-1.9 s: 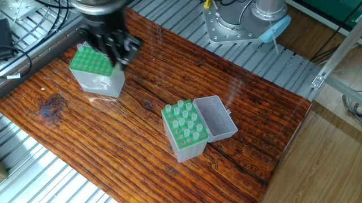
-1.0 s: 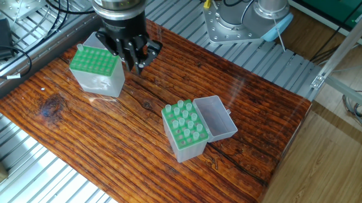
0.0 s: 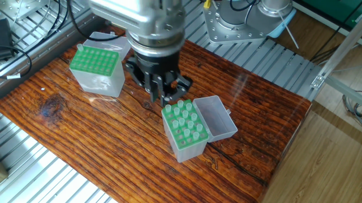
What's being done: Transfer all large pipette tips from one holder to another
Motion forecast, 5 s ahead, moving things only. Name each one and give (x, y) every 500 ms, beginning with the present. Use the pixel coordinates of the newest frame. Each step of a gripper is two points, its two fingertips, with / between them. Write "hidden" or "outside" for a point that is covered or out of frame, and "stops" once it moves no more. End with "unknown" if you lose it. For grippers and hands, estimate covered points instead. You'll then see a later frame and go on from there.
gripper: (167, 102)/(156, 97) (167, 102)/(157, 98) (162, 100)/(151, 96) (167, 102)/(156, 98) (174, 103)/(162, 101) (206, 125)/(194, 123) (212, 140)/(198, 137) (207, 142)/(194, 139) (204, 141)/(192, 138) stops

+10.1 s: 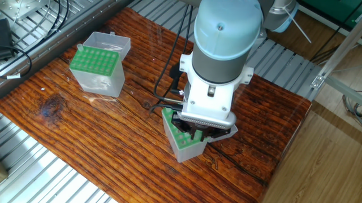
large clear pipette tip: (196, 141) (196, 141) (196, 142) (196, 142) (196, 142) (197, 140) (198, 138) (198, 137) (199, 136) (199, 134) (199, 133)
gripper: (205, 137)/(194, 135) (204, 138)/(195, 136) (203, 138)/(196, 136) (202, 137)/(196, 136) (203, 137)/(197, 136) (204, 134)/(198, 132) (204, 133)/(198, 131) (205, 132)/(199, 131) (206, 128)/(200, 127) (208, 126)/(201, 124) (207, 124)/(201, 122)

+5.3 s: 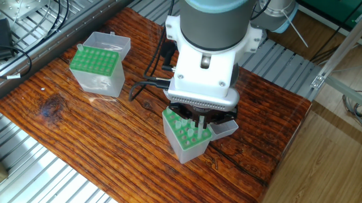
large clear pipette tip: (200, 132) (199, 131) (199, 128) (201, 122) (204, 117) (201, 119) (178, 122) (155, 122) (148, 119) (147, 114) (124, 98)
gripper: (207, 122)/(200, 121) (206, 120)/(200, 119) (206, 117)/(199, 116) (208, 111)/(201, 110) (210, 105)/(203, 104) (211, 105)/(204, 104) (192, 108)/(185, 107) (161, 109)/(154, 108) (162, 107)/(155, 106) (151, 99)/(144, 98) (121, 81)/(113, 80)

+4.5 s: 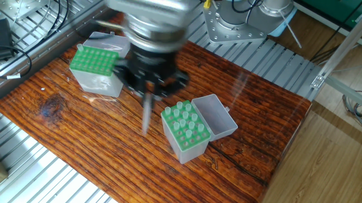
large clear pipette tip: (147, 114) (124, 98) (112, 89) (107, 85) (99, 83) (77, 68) (70, 52) (75, 41) (81, 36) (85, 33) (87, 31)
gripper: (156, 102)/(148, 100) (122, 82)/(114, 81) (120, 77)/(114, 75) (111, 72)/(106, 71) (99, 71)/(92, 69) (70, 56)/(63, 55) (66, 35)/(60, 34) (73, 23)/(67, 22) (77, 21)/(70, 20) (82, 17)/(76, 16) (84, 14)/(78, 14)

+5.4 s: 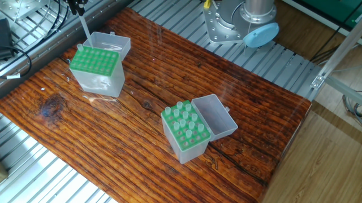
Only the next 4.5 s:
large clear pipette tip: (87, 31) (87, 33) (86, 34) (86, 34) (87, 34) (86, 36) (86, 39) (92, 54) (94, 59) (94, 59)
gripper: (83, 15)/(77, 14) (83, 17)/(77, 16) (83, 18)/(77, 17) (83, 18)/(77, 18) (84, 19)/(77, 18) (83, 21)/(75, 20) (83, 24)/(73, 23) (83, 26)/(72, 25) (84, 33)/(73, 32) (102, 58)/(92, 56)

